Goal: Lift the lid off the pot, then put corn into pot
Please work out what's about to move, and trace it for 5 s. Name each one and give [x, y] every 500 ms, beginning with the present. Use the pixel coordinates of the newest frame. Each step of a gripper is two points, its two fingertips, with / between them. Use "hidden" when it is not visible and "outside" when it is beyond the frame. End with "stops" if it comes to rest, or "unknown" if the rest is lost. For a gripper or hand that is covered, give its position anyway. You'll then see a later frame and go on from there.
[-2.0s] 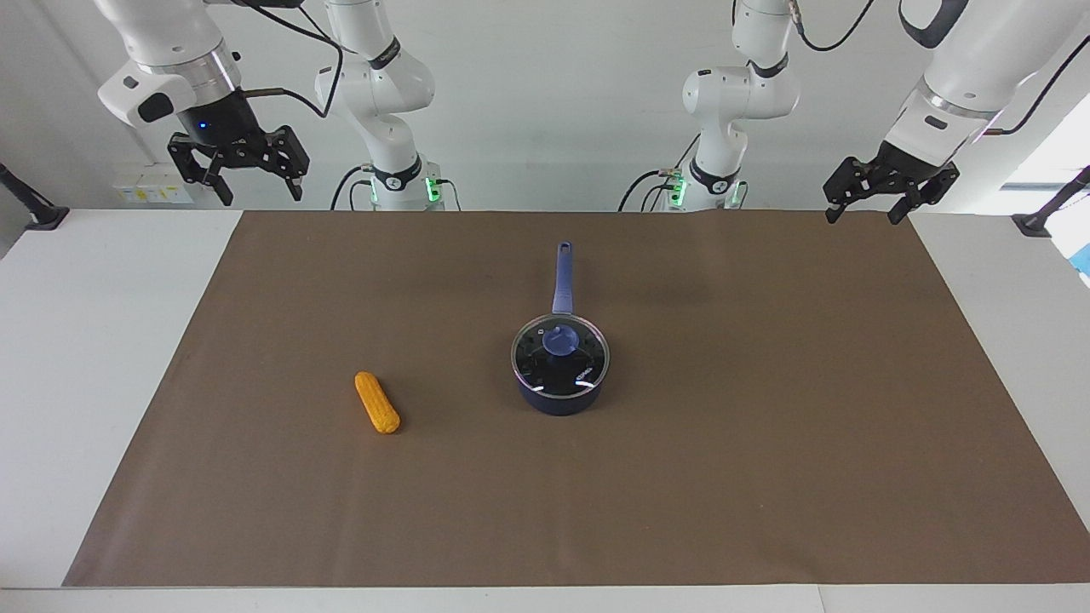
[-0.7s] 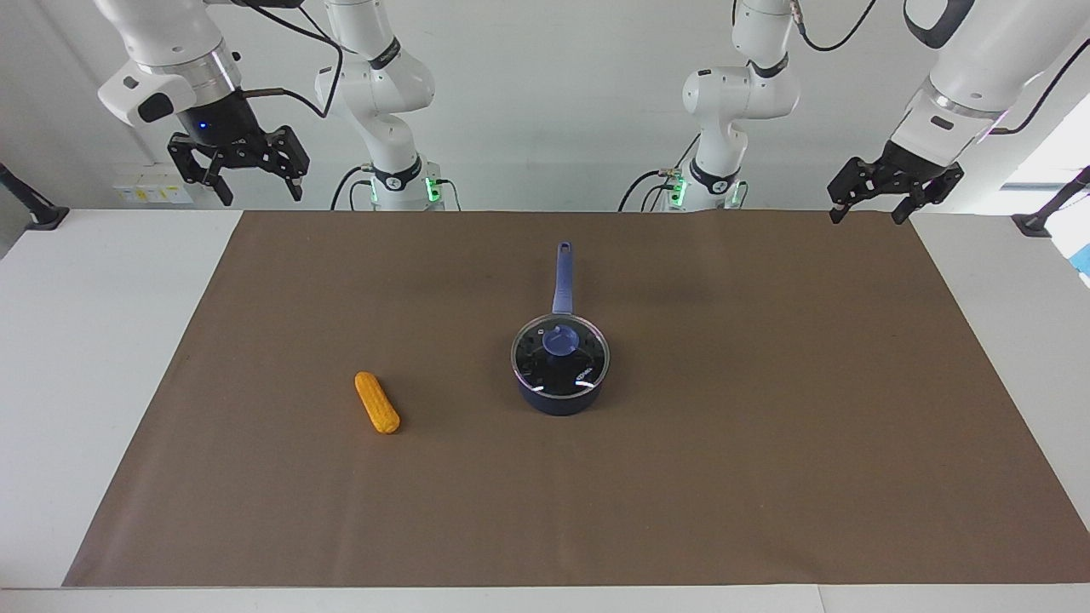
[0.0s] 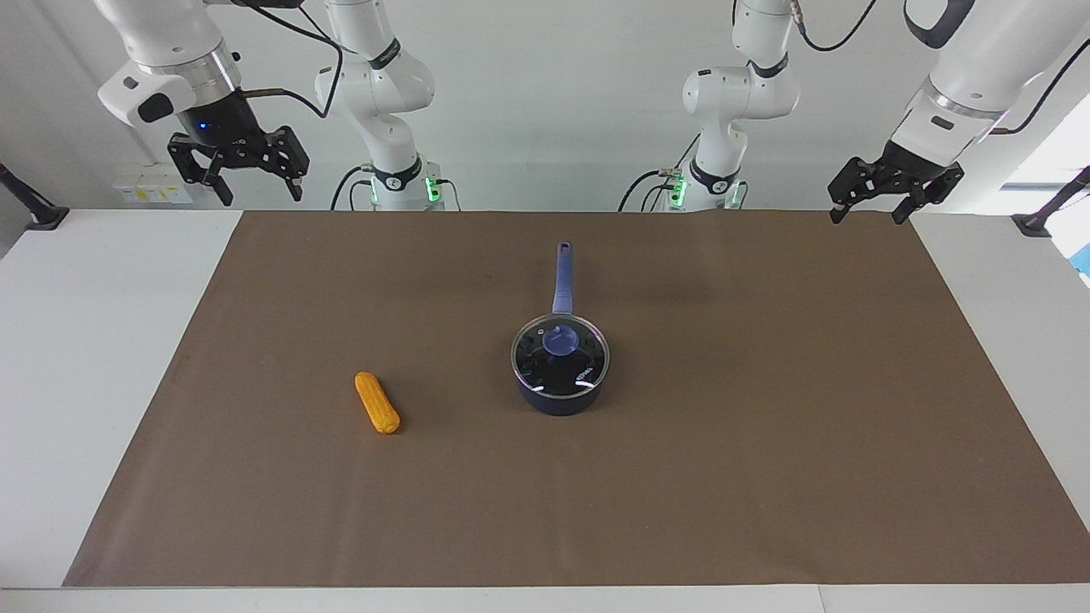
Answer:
robot's left gripper: [840, 219]/[898, 218] [839, 218]/[897, 218] [829, 217]/[888, 218] [816, 215]/[874, 219] [760, 212]/[819, 220] [692, 224]/[750, 234] [646, 240]/[701, 251] [595, 273]/[647, 282] [549, 305]/[600, 312] [535, 334]/[585, 338] [536, 345]/[586, 347]
robot's right gripper: [231, 200]/[295, 196] [231, 201]/[296, 196] [232, 201]/[296, 197] [232, 201]/[296, 197] [235, 213]/[299, 207] [276, 323]/[335, 307] [335, 409]/[387, 386] [354, 430]/[400, 405] [362, 426]/[394, 409] [376, 424]/[395, 414] [364, 411]/[385, 401]

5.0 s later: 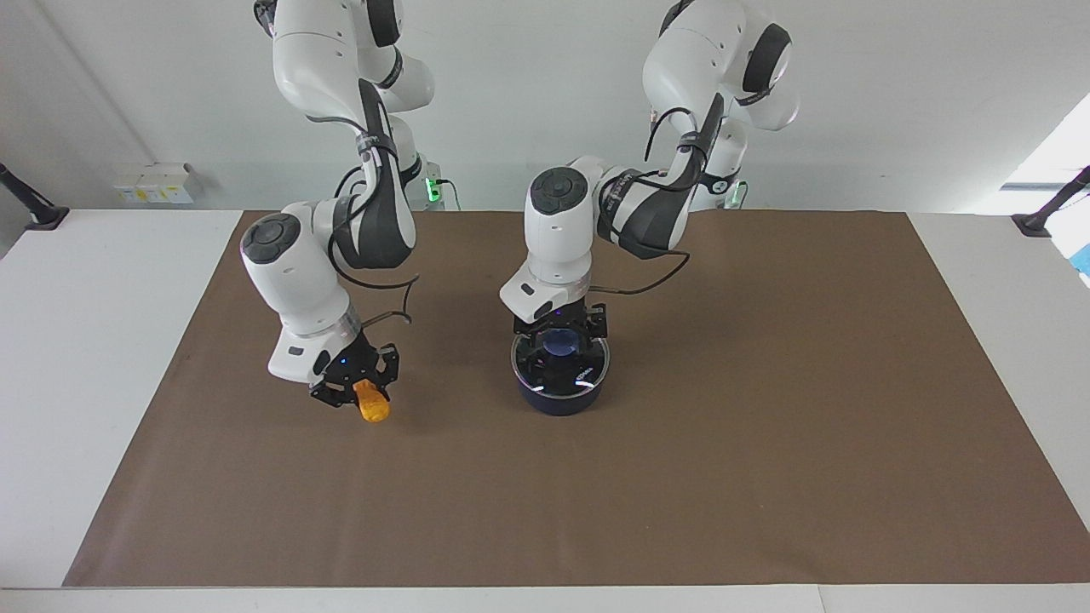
orange corn cob: [368, 395] [348, 361] [330, 320] [320, 299] [342, 288] [413, 286] [525, 319] [562, 346] [570, 361] stops
glass lid with blue knob: [560, 354] [560, 354] [560, 354] [575, 347] [617, 342] [694, 341] [782, 344] [811, 341] [836, 339] [832, 344] [826, 347]
robot's left gripper: [536, 345]/[586, 347] [540, 346]/[580, 348] [545, 348]/[579, 349] [560, 334]/[597, 334] [631, 327]/[671, 329] [714, 331]/[754, 335] [776, 333]/[815, 339] [804, 331]/[841, 337] [833, 330]/[868, 338] [822, 336]/[855, 345] [818, 334]/[866, 346]
robot's right gripper: [364, 409]/[385, 399] [346, 371]/[368, 361] [329, 331]/[352, 321] [313, 303]/[337, 294] [356, 293]/[381, 287] [450, 304]/[474, 301] [519, 324]/[542, 324] [553, 351]/[575, 351] [559, 366]/[580, 365] [563, 371]/[583, 371] [557, 374]/[576, 373]

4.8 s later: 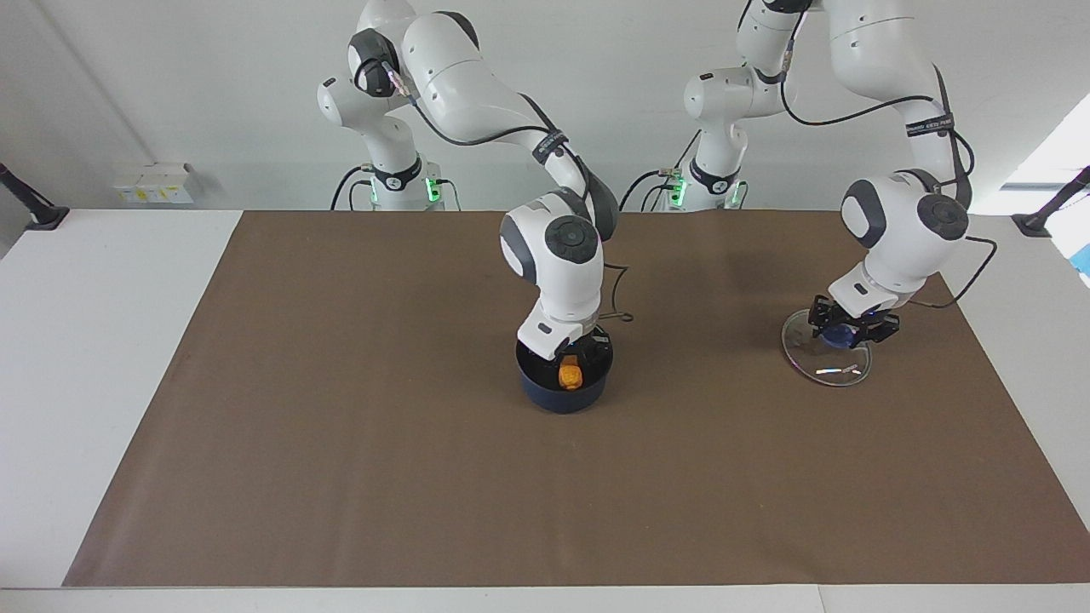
robot's left gripper: [819, 337]/[854, 346] [828, 336]/[878, 349] [838, 337]/[891, 351] [835, 325]/[893, 335] [793, 299]/[852, 306] [834, 254]/[894, 256] [840, 215]/[900, 218] stops
robot's right gripper: [559, 373]/[578, 372] [555, 376]/[575, 374] [552, 372]/[597, 368] [513, 357]/[567, 355] [438, 320]/[497, 317] [411, 266]/[468, 256] [380, 253]/[432, 241] [302, 246]/[356, 238] [264, 243]/[319, 238] [229, 218]/[292, 213] [255, 173]/[318, 173]

